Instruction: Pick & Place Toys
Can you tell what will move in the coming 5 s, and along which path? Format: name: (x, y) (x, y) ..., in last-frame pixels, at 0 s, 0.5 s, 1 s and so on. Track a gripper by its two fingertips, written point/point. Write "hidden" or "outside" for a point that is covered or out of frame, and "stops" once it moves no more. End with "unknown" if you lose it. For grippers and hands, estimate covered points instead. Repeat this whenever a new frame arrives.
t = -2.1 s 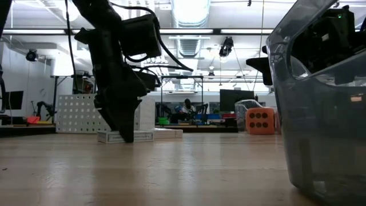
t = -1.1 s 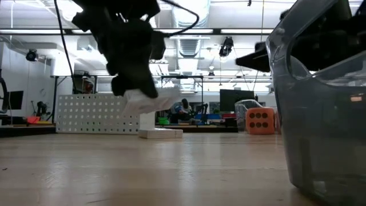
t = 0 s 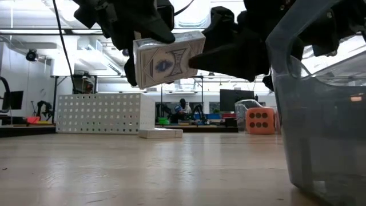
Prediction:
blue-patterned playing card box: (168, 60) (166, 59) (174, 70) (230, 2) hidden hidden hidden (363, 49) (359, 88) (354, 137) (350, 176)
robot's left gripper: (171, 79)/(170, 45) (170, 77)/(166, 40) (170, 40)/outside (165, 31)/outside (165, 47)/(155, 23) (172, 42)/(164, 21) (173, 44)/(168, 24) (173, 45)/(169, 26) (173, 46)/(170, 28) (164, 72)/(169, 66) (164, 108)/(174, 113)
robot's right gripper: (191, 65)/(181, 51) (182, 61)/(180, 58) (190, 68)/(187, 65) outside outside outside outside outside outside outside outside

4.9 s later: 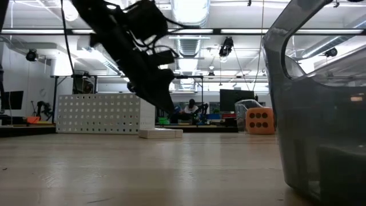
orange-patterned playing card box: (161, 133) (161, 133) (161, 135) (165, 136) (166, 137) (166, 137) (167, 137) (170, 136) (182, 124) (188, 105) (192, 96)
robot's left gripper: (165, 108)/(174, 111) (163, 117)/(175, 123) (156, 132)/(165, 136) (175, 122)/(181, 123) (172, 113)/(169, 118) (168, 120)/(164, 125) (164, 136)/(160, 147) (162, 137)/(161, 145) (176, 130)/(176, 135) (185, 117)/(179, 107) (188, 111)/(182, 94)
robot's right gripper: outside outside outside outside outside outside outside outside outside (298, 75)/(265, 63) (243, 93)/(227, 72)

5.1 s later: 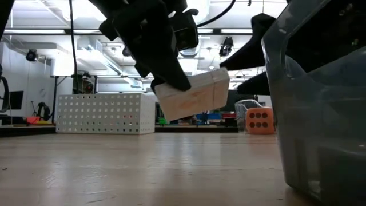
orange-patterned playing card box: (193, 94) (210, 76) (214, 72) (215, 69) hidden hidden hidden hidden hidden hidden hidden
robot's left gripper: (191, 108)/(185, 91) (207, 92)/(203, 69) (212, 87)/(209, 62) (224, 59)/(218, 36) (166, 37)/(154, 18) (138, 45)/(126, 29) (137, 51)/(126, 36) (136, 59)/(127, 47) (136, 59)/(127, 48) (134, 62)/(131, 50) (111, 35)/(91, 17)
robot's right gripper: (239, 91)/(223, 71) (224, 84)/(211, 66) (213, 77)/(210, 72) (215, 71)/(213, 68) outside/(227, 1) outside outside outside outside outside outside

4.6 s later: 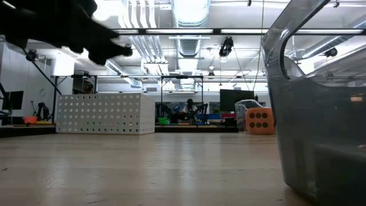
robot's left gripper: (131, 53)/(121, 40) (106, 36)/(86, 19) (98, 41)/(78, 23) (100, 50)/(82, 32) (101, 59)/(86, 43) (103, 73)/(91, 61) (102, 78)/(92, 66) stops
robot's right gripper: outside outside outside outside/(301, 18) (311, 37)/(287, 50) (295, 63)/(280, 73) (299, 31)/(278, 44) (312, 15)/(287, 30) (309, 46)/(284, 58) (307, 51)/(282, 62) (307, 53)/(282, 64)

